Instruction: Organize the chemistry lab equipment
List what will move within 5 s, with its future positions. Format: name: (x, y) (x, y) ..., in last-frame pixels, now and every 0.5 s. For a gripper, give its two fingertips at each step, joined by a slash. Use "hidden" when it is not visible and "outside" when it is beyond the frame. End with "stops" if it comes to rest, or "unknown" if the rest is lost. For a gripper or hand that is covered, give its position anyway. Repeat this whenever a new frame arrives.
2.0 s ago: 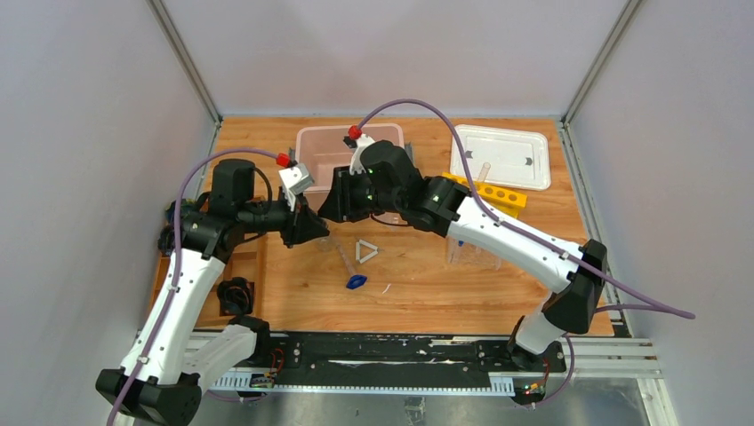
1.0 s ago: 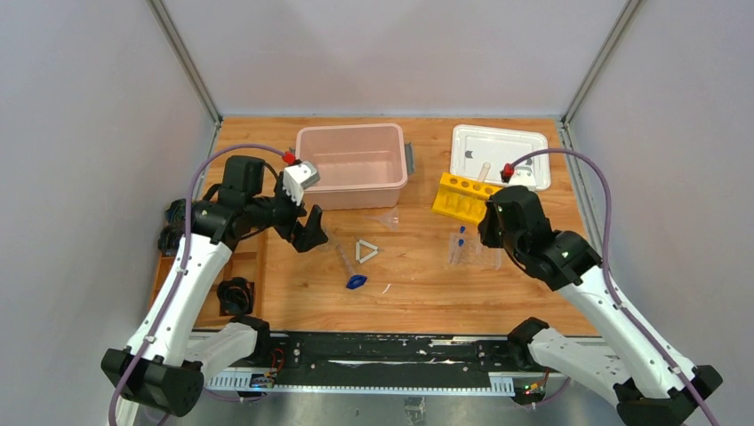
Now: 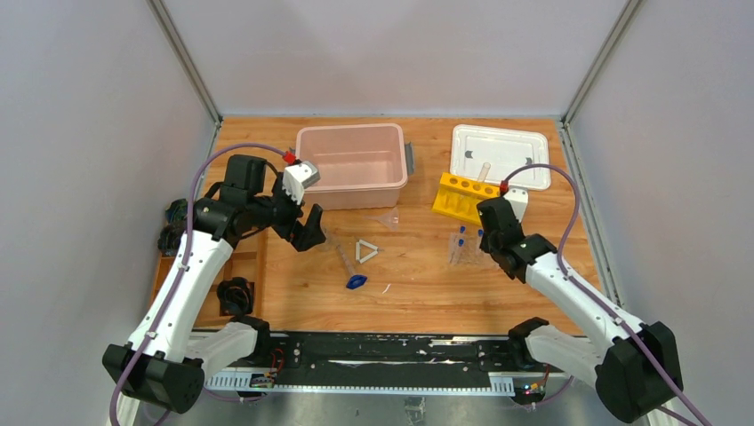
clear plastic funnel: (388, 219) (388, 219) (388, 219) (388, 219) (388, 219) (388, 219) (386, 218) (377, 215) (369, 193) (362, 158) hidden
robot's right gripper: (493, 237)/(496, 238) (492, 241)/(495, 242) (488, 242)/(493, 244) (476, 209)/(491, 213) (386, 216)/(400, 214) (382, 219)/(391, 218) (381, 220)/(386, 219) (379, 217)/(379, 217) (386, 212)/(386, 212) (375, 163)/(375, 163) (377, 156)/(384, 155)

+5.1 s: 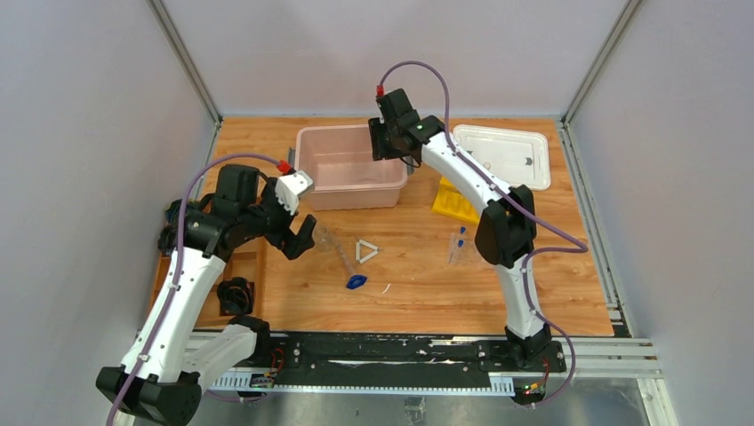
small clear glass flask: (323, 238) (323, 238) hidden hidden hidden hidden (340, 205) (378, 179) hidden (377, 184) (377, 184)
robot's left gripper: (290, 217)/(315, 243) (275, 210)/(303, 231) (258, 208)/(289, 223) (250, 207)/(281, 222) (253, 207)/(283, 223) (256, 211)/(285, 226) (255, 211)/(285, 226) (262, 218)/(287, 235) (281, 231)/(298, 257) (311, 229)/(315, 261) (339, 242)/(327, 272)
robot's right gripper: (374, 156)/(389, 154) (348, 185)/(365, 178) (312, 246)/(335, 229) (309, 239)/(326, 225) (314, 232)/(323, 225) (313, 232)/(322, 225) (318, 187)/(328, 181) (368, 166)/(378, 163) (370, 181)/(380, 177) (357, 170)/(380, 163) (400, 167)/(422, 162)

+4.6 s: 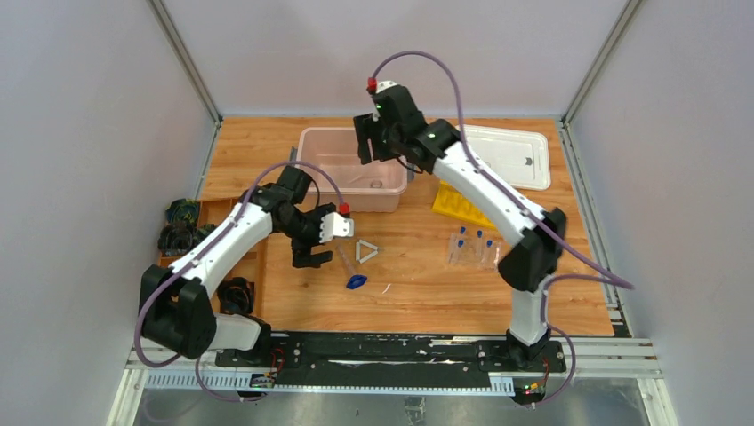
graduated cylinder with blue base: (349, 265) (349, 265) (349, 265) (349, 265) (351, 187) (349, 163) (339, 166) (343, 172) (350, 174) stops
robot's left gripper: (322, 234)/(320, 266) (344, 242)/(331, 267) (347, 254)/(340, 264) (342, 266)/(338, 273) (342, 187)/(342, 196) (335, 157)/(338, 163) (335, 166)/(339, 172) (330, 164)/(340, 177) (322, 132)/(345, 157) (293, 123)/(323, 146) (280, 150)/(311, 169)
robot's right gripper: (361, 153)/(385, 147) (416, 194)/(434, 190) (438, 201)/(451, 199) (444, 203)/(455, 201) (455, 203)/(465, 202) (454, 206)/(462, 205) (445, 216)/(457, 215) (427, 227)/(439, 226) (403, 242)/(417, 238) (374, 251)/(389, 243) (368, 254)/(383, 246)

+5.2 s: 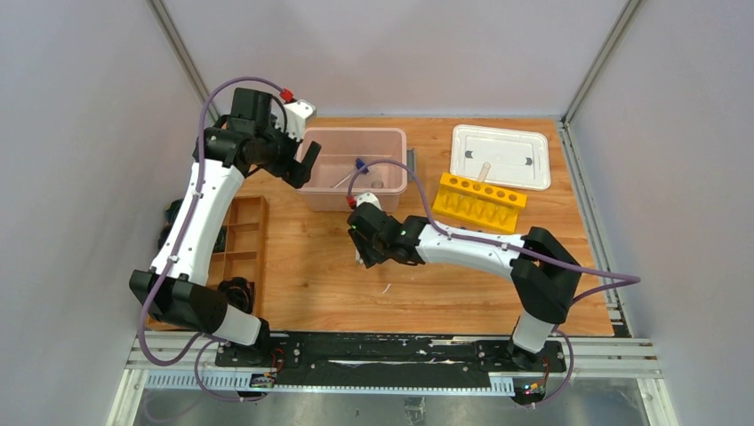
white clay triangle: (365, 251) hidden hidden hidden hidden (357, 184) (353, 185) hidden (349, 187) stops
robot's left gripper: (279, 158)/(309, 177) (276, 173)/(306, 192) (267, 190)/(297, 206) (266, 189)/(297, 206) (265, 186)/(296, 203) (262, 185)/(293, 201) (263, 190)/(294, 205) (266, 192)/(296, 208) (267, 195)/(297, 210) stops
robot's right gripper: (366, 256)/(382, 247) (361, 246)/(378, 237) (357, 254)/(368, 247) (356, 255)/(363, 250) (362, 255)/(362, 255) (358, 173)/(358, 173) (352, 177)/(352, 177) (360, 185)/(361, 184) (352, 182)/(372, 175) (486, 103)/(513, 107) (538, 167)/(556, 179)

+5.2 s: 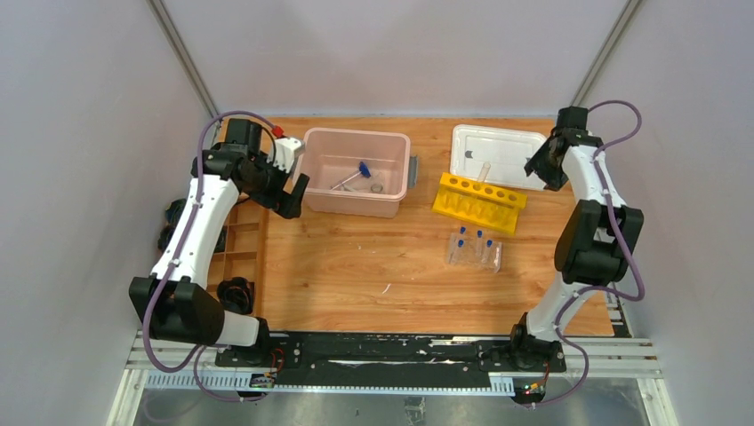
white bin lid: (501, 157) (501, 157) (500, 156) (498, 155) (496, 155) (477, 154) (486, 130) (494, 106) (478, 81) (399, 112) (381, 124)
robot's left gripper: (271, 197)/(300, 213) (274, 199)/(302, 215) (275, 200)/(302, 216) (277, 201)/(302, 218) (277, 201)/(302, 218) (277, 202)/(301, 218) (275, 195)/(301, 213) (287, 149)/(313, 172) (320, 108)/(343, 134) (321, 103)/(346, 128) (316, 107)/(342, 130)
robot's right gripper: (531, 176)/(546, 187) (519, 189)/(528, 198) (516, 181)/(524, 191) (511, 180)/(520, 192) (510, 184)/(512, 187) (505, 181)/(505, 181) (505, 162)/(505, 162) (516, 137)/(516, 137) (506, 122)/(506, 122) (440, 134)/(440, 134) (431, 141)/(431, 141)

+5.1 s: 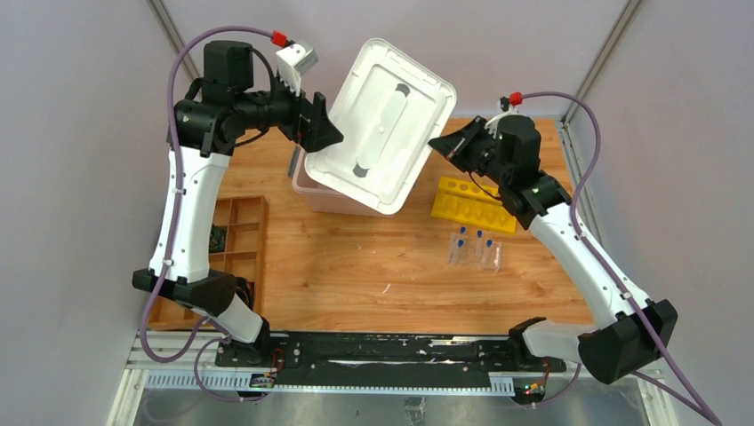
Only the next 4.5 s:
white bin lid: (381, 126) (380, 129) (371, 126) (356, 123) (342, 120) (328, 117) (335, 119) (334, 122) (350, 132) (359, 138)
robot's left gripper: (320, 114)/(343, 135) (333, 135)/(346, 145) (335, 139)/(339, 142) (306, 126)/(310, 132) (299, 132)/(302, 140) (298, 126)/(299, 131) (303, 128)/(304, 132) (304, 132)/(305, 135) (313, 148)/(310, 180) (292, 158)/(304, 198)
robot's right gripper: (431, 142)/(431, 142) (430, 142)/(430, 142) (418, 140)/(435, 151) (451, 126)/(468, 144) (433, 105)/(442, 130) (427, 107)/(433, 133) (402, 114)/(409, 138) (391, 122)/(393, 129) (390, 125)/(391, 127) (396, 130)/(397, 132)

